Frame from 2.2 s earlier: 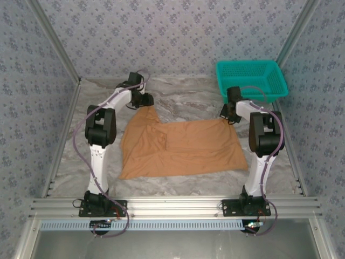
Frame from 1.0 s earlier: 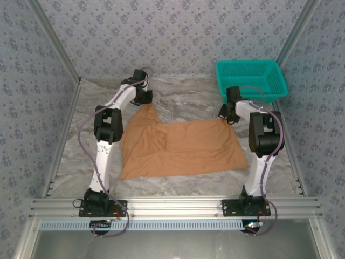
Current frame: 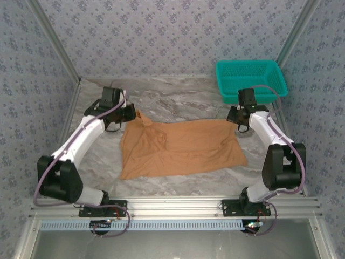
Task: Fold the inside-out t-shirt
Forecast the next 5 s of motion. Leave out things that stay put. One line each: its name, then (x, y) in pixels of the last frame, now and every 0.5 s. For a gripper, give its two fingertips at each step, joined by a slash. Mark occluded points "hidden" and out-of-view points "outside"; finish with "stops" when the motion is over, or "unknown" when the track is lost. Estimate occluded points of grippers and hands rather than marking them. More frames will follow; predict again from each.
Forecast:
orange t-shirt: (180, 147) (180, 150) (181, 154) stops
robot's left gripper: (134, 113)/(134, 113) (133, 138)/(133, 138) (130, 145)/(130, 145) (132, 160)/(132, 160) (134, 162)/(134, 162) (132, 164)/(132, 164) (132, 165)/(132, 165) (132, 166)/(132, 166) (133, 166)/(133, 166) (132, 166)/(132, 166) (130, 168)/(133, 167)
robot's right gripper: (234, 118)/(235, 118) (240, 128)/(240, 128) (242, 133)/(242, 133) (239, 142)/(241, 143) (238, 141)/(242, 143) (232, 132)/(240, 134) (227, 132)/(233, 134) (227, 132)/(234, 134) (224, 149)/(229, 150) (222, 147)/(228, 148) (170, 155)/(178, 152)

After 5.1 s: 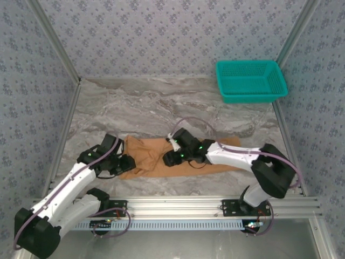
robot's left gripper: (129, 168)/(134, 166) (131, 153)/(139, 150) (135, 152)/(142, 149) (133, 151)/(140, 149) (133, 151)/(141, 149) (132, 143)/(139, 140) (136, 166)/(142, 163) (133, 160)/(140, 157) (142, 140)/(149, 138) (141, 142)/(147, 141) (141, 142)/(147, 141)
robot's right gripper: (165, 159)/(173, 156) (151, 167)/(157, 164) (152, 165)/(153, 165) (155, 164)/(155, 164) (161, 162)/(166, 160) (151, 154)/(154, 153) (158, 150)/(161, 149) (161, 145)/(166, 144) (183, 142)/(187, 142) (194, 142)/(199, 142) (215, 139)/(220, 141)

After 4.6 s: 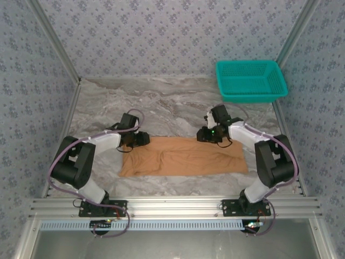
orange t-shirt: (183, 156) (183, 155) (183, 153) (183, 152) (183, 151) (182, 148) stops
robot's left gripper: (141, 142)/(147, 141) (141, 142)/(147, 141) (141, 141)/(148, 140) (141, 132)/(149, 130) (129, 141)/(139, 138) (118, 148)/(129, 143) (120, 142)/(129, 138) (119, 137)/(129, 134) (124, 151)/(136, 146) (126, 152)/(138, 148) (127, 153)/(139, 150)
robot's right gripper: (198, 139)/(204, 140) (218, 140)/(223, 142) (223, 133)/(228, 135) (217, 133)/(223, 134) (217, 139)/(222, 140) (211, 131)/(217, 131) (164, 149)/(169, 148) stops

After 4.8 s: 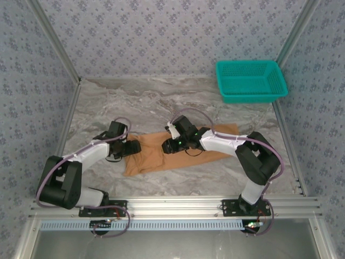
orange t-shirt: (182, 148) (182, 148) (182, 148) (183, 148) (187, 148) (180, 147) (170, 147) (163, 146) (169, 146) (174, 146) (179, 145)
robot's left gripper: (125, 153)/(138, 149) (127, 153)/(139, 151) (130, 153)/(142, 150) (134, 153)/(141, 151) (143, 150)/(143, 150) (118, 147)/(118, 147) (103, 143)/(103, 143) (140, 133)/(140, 133) (162, 128)/(162, 128) (170, 128)/(170, 128) (176, 129)/(176, 129)
robot's right gripper: (164, 149)/(168, 148) (166, 148)/(170, 147) (166, 149)/(171, 148) (166, 149)/(171, 148) (167, 149)/(172, 148) (177, 142)/(182, 141) (193, 135)/(198, 135) (195, 142)/(201, 142) (198, 143)/(204, 143) stops

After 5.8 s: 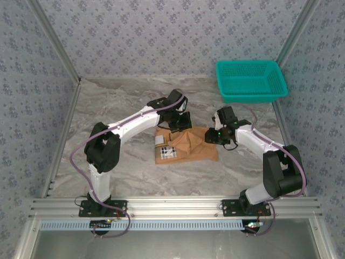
orange t-shirt: (185, 145) (187, 145) (189, 146) (190, 145) (190, 145) (190, 144) (190, 144) (190, 144) (190, 144) (190, 144) (192, 143)
robot's left gripper: (190, 128)/(190, 128) (193, 129)/(193, 129) (198, 134)/(199, 134) (204, 133)/(216, 131) (166, 128)/(177, 125) (167, 135)/(175, 132) (167, 135)/(175, 132) (167, 135)/(174, 132) (166, 134)/(175, 131) (166, 130)/(176, 128) (170, 136)/(180, 135)
robot's right gripper: (207, 139)/(212, 140) (210, 140)/(215, 141) (214, 139)/(220, 141) (223, 139)/(230, 141) (194, 141)/(202, 139) (179, 139)/(187, 136) (199, 142)/(199, 142) (224, 151)/(231, 150) (206, 147)/(210, 147) (212, 133)/(219, 135) (213, 126)/(215, 126)

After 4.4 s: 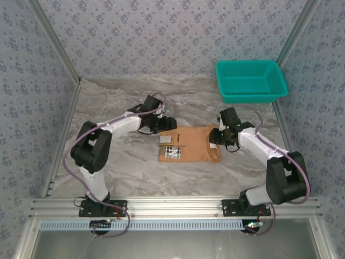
orange t-shirt: (190, 144) (192, 143) (194, 143) (189, 141) (180, 139) (172, 138) (180, 144) stops
robot's left gripper: (166, 130)/(175, 128) (169, 135)/(180, 134) (170, 146)/(180, 146) (166, 136)/(178, 135) (139, 128)/(151, 124) (146, 135)/(157, 131) (154, 147)/(166, 144) (151, 123)/(162, 119) (160, 123)/(170, 121) (162, 123)/(168, 122) (168, 124)/(170, 124)
robot's right gripper: (212, 139)/(218, 140) (212, 127)/(215, 128) (213, 121)/(219, 122) (204, 134)/(210, 134) (180, 126)/(186, 124) (186, 122)/(194, 120) (201, 125)/(210, 126) (189, 117)/(199, 118) (185, 119)/(194, 120) (182, 123)/(189, 123) (182, 123)/(185, 123)

